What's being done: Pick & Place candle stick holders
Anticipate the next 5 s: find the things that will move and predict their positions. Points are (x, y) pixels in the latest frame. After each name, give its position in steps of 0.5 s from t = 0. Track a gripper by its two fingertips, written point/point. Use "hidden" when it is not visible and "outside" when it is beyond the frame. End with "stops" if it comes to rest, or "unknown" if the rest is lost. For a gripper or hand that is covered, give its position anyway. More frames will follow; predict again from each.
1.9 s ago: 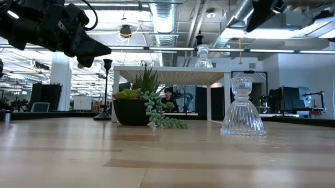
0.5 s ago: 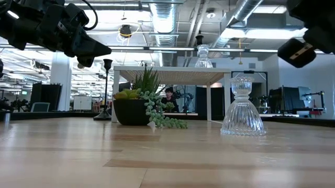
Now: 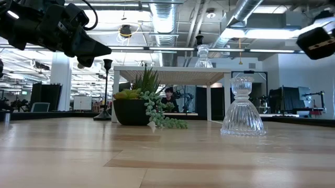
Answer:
black metal candlestick holder: hidden hidden hidden hidden hidden hidden hidden hidden (283, 11) (230, 8) (196, 12)
robot's left gripper: (110, 50)/(110, 50) (110, 50)/(110, 50) (110, 50)/(110, 50) (110, 50)/(110, 50) (110, 51)/(110, 51) (110, 51)/(110, 51) (110, 50)/(110, 50) (111, 42)/(111, 41) (110, 21)/(110, 21) (113, 18)/(113, 18) (117, 16)/(116, 16)
robot's right gripper: outside outside outside outside outside outside outside outside outside outside (184, 5)/(184, 5)

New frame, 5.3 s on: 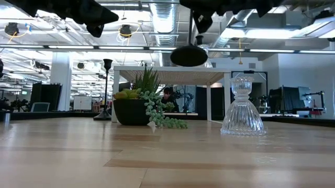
black metal candlestick holder: (191, 13) (181, 29) (161, 27) (159, 35) (156, 40) (150, 56) (151, 62) (154, 65) (157, 67) stops
robot's left gripper: (117, 18)/(117, 17) (120, 22)/(120, 22) (140, 15)/(139, 15) (149, 20)/(145, 11) (145, 7)/outside outside (125, 4)/outside (123, 10)/(121, 6) (110, 31)/(109, 29) (98, 49)/(98, 49) (88, 59)/(88, 59)
robot's right gripper: (181, 1)/(181, 1) (171, 14)/(171, 14) (153, 16)/(153, 16) (151, 23)/(151, 23) (148, 24)/(148, 24) (135, 43)/(135, 43) (135, 55)/(135, 57) (166, 48)/(161, 57) (215, 37)/(212, 40) (232, 19)/(232, 19) (234, 24)/(234, 24)

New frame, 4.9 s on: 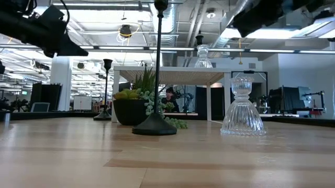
black metal candlestick holder: (105, 90) (105, 90) (105, 90) (105, 90) (105, 90) (105, 90) (105, 90) (105, 90) (104, 90) (101, 68) (128, 43)
robot's left gripper: (89, 57)/(89, 57) (89, 67)/(89, 67) (95, 66)/(95, 66) (97, 79)/(97, 79) (97, 83)/(97, 83) (104, 88)/(107, 87) (105, 93)/(112, 92) (110, 94)/(114, 94) (112, 94)/(112, 94) (107, 75)/(107, 75) (130, 40)/(130, 40)
robot's right gripper: (234, 24)/(234, 24) (232, 28)/(232, 28) (231, 27)/(231, 27) (232, 28)/(232, 28) (232, 28)/(232, 28) (233, 30)/(233, 30) (233, 30)/(233, 30) (233, 30)/(233, 30) (233, 30)/(233, 30) (232, 32)/(232, 32) (231, 33)/(231, 33)

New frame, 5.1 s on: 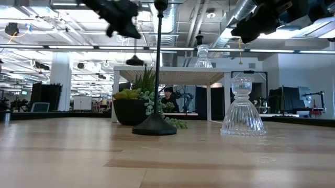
black metal candlestick holder: (135, 38) (151, 41) (167, 45) (174, 45) (175, 44) (175, 51) stops
robot's left gripper: (138, 40)/(139, 40) (170, 42)/(171, 41) (176, 46)/(177, 46) (179, 44)/(179, 44) (179, 46)/(179, 45) (180, 53)/(180, 53) (178, 56)/(178, 56) (179, 54)/(181, 53) (175, 56)/(179, 54) (171, 55)/(177, 52) (154, 48)/(158, 44)

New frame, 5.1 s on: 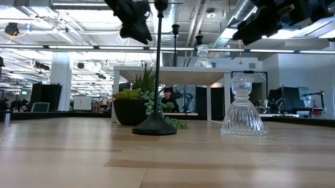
black metal candlestick holder: (157, 67) (157, 67) (157, 67) (157, 67) (157, 67) (157, 67) (157, 67) (158, 67) (141, 33) (137, 6) (145, 13)
robot's left gripper: (148, 46)/(152, 42) (128, 34)/(128, 34) (116, 37)/(116, 37) (128, 58)/(128, 58) (130, 57)/(125, 56) (144, 65)/(129, 61) (168, 67)/(156, 59) (163, 62)/(162, 61) (146, 30)/(146, 30) outside (147, 12)/(147, 12)

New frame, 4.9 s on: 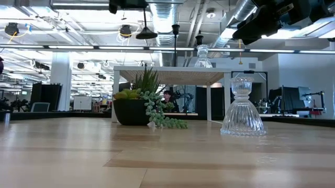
black metal candlestick holder: (144, 8) (148, 34) (147, 41) (148, 44) (148, 46) stops
robot's left gripper: (146, 7)/(146, 7) (150, 41)/(150, 41) (149, 47)/(149, 47) (150, 55)/(150, 55) (149, 58)/(150, 58) (148, 61)/(149, 60) (148, 61)/(150, 59) (147, 61)/(151, 59) (129, 52)/(132, 48) (108, 43)/(108, 43) (96, 45)/(96, 45)
robot's right gripper: (233, 36)/(233, 36) (233, 36)/(233, 36) (233, 36)/(233, 36) (233, 36)/(233, 36) (233, 36)/(233, 36) (233, 36)/(233, 36) (233, 37)/(233, 37) (233, 37)/(233, 37) (234, 38)/(234, 38) (233, 36)/(233, 36) (241, 46)/(241, 46)

